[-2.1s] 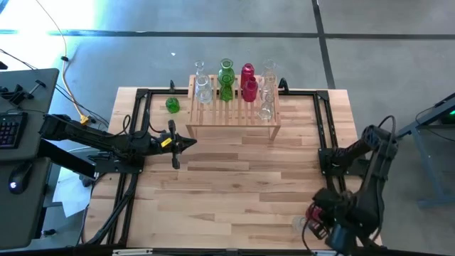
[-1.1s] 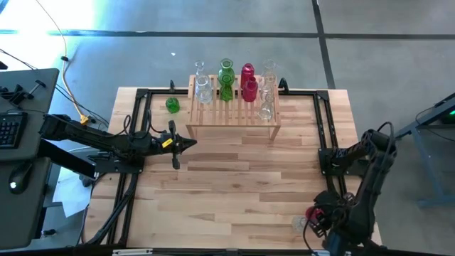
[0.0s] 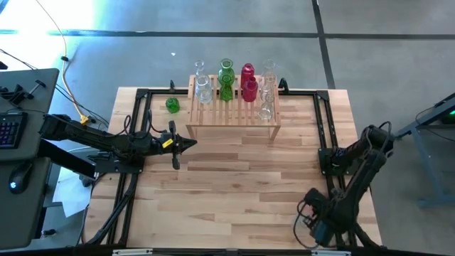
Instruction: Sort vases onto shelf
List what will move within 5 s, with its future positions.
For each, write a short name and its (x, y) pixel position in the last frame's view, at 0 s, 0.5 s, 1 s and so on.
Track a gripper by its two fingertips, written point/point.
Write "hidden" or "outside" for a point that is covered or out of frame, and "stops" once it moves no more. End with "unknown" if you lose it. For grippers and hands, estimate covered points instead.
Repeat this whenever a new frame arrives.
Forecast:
red glass vase: (312, 212) hidden hidden hidden hidden (250, 177) stops
robot's left gripper: (197, 142)/(197, 142) (197, 142)/(197, 142) (197, 143)/(197, 143) (197, 143)/(197, 143) (198, 144)/(198, 144) (198, 144)/(198, 144) (198, 144)/(198, 144) (198, 144)/(198, 144) (198, 144)/(198, 144) (198, 148)/(198, 148) (197, 157)/(197, 157)
robot's right gripper: (320, 209)/(320, 208) (298, 186)/(298, 186) (263, 175)/(263, 175) (259, 175)/(259, 175) (256, 174)/(256, 174) (252, 174)/(253, 173) (249, 171)/(251, 165) (250, 166)/(251, 159) (259, 188)/(260, 188) (266, 194)/(266, 194) (266, 194)/(266, 194)

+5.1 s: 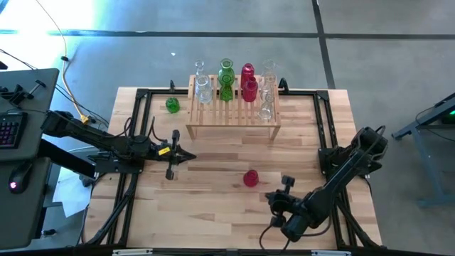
red glass vase: (251, 178) (251, 178) (251, 178) (251, 178) (251, 178) (250, 178) (242, 173) (235, 157) (234, 110) hidden hidden
robot's right gripper: (265, 195)/(265, 195) (259, 201)/(259, 201) (253, 199)/(257, 191) (250, 195)/(257, 184) (249, 191)/(257, 180) (244, 180)/(254, 171) (244, 177)/(248, 172) (226, 154)/(232, 149) (234, 103)/(241, 100) (244, 99)/(251, 96) (247, 99)/(254, 97)

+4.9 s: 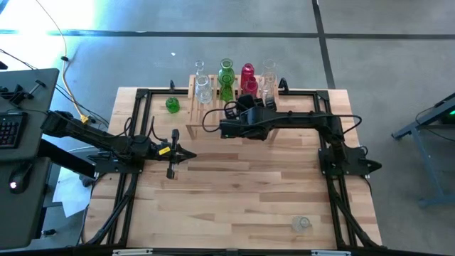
robot's left gripper: (197, 156)/(197, 156) (197, 156)/(197, 156) (197, 156)/(197, 156) (197, 156)/(197, 156) (197, 156)/(197, 156) (195, 141)/(195, 141) (181, 114)/(181, 114) (172, 103)/(175, 104) (166, 98)/(175, 102) (170, 97)/(178, 100) (171, 99)/(175, 101)
robot's right gripper: (246, 98)/(253, 96) (247, 98)/(254, 97) (245, 99)/(256, 96) (243, 97)/(255, 93) (236, 123)/(243, 116) (254, 160)/(254, 160) (258, 166)/(258, 166) stops

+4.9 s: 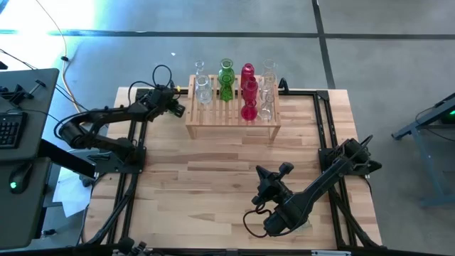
green glass vase: hidden (165, 110) (169, 109) (175, 111) (196, 117) (217, 112) (226, 109) stops
robot's left gripper: (171, 98)/(176, 101) (166, 104)/(170, 107) (168, 104)/(172, 106) (171, 102)/(174, 106) (192, 110)/(195, 114) (222, 104)/(224, 109) (227, 101)/(229, 105) (230, 98)/(233, 104) (228, 95)/(234, 104) (227, 94)/(232, 104) (219, 116)/(220, 121)
robot's right gripper: (258, 166)/(258, 166) (257, 167)/(257, 167) (259, 172)/(259, 172) (260, 174)/(260, 174) (260, 174)/(260, 174) (260, 174)/(260, 174) stops

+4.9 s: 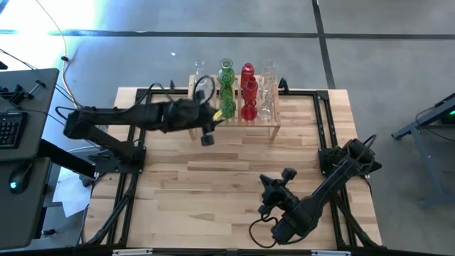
robot's left gripper: (223, 110)/(225, 117) (206, 141)/(206, 142) (197, 154)/(197, 155) stops
robot's right gripper: (261, 176)/(261, 176) (265, 187)/(265, 187) (283, 214)/(283, 214) (298, 224)/(307, 216) (301, 231)/(314, 223) (298, 227)/(310, 219) (299, 227)/(311, 220) (298, 226)/(309, 219) (298, 226)/(310, 219) (302, 226)/(311, 220) (297, 218)/(302, 213)

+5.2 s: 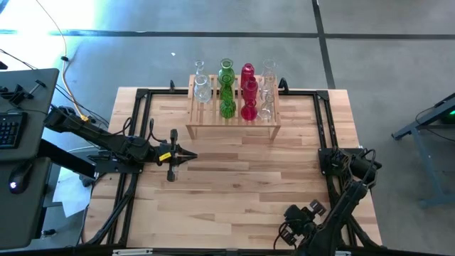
robot's left gripper: (197, 156)/(197, 157) (197, 157)/(197, 158) (204, 171)/(204, 172) (218, 186)/(218, 187) (231, 195)/(230, 196) (233, 193)/(233, 194) (234, 186)/(233, 195) (238, 182)/(237, 194) (242, 183)/(241, 196) (243, 181)/(242, 194) (250, 179)/(249, 192)
robot's right gripper: (293, 214)/(297, 210) (284, 204)/(285, 203) (276, 197)/(277, 196) (269, 193)/(269, 193) (255, 192)/(255, 192) (246, 188)/(246, 188) (247, 190)/(247, 189) (248, 190)/(248, 190) (250, 198)/(250, 197) (278, 208)/(278, 208) (269, 189)/(269, 189)

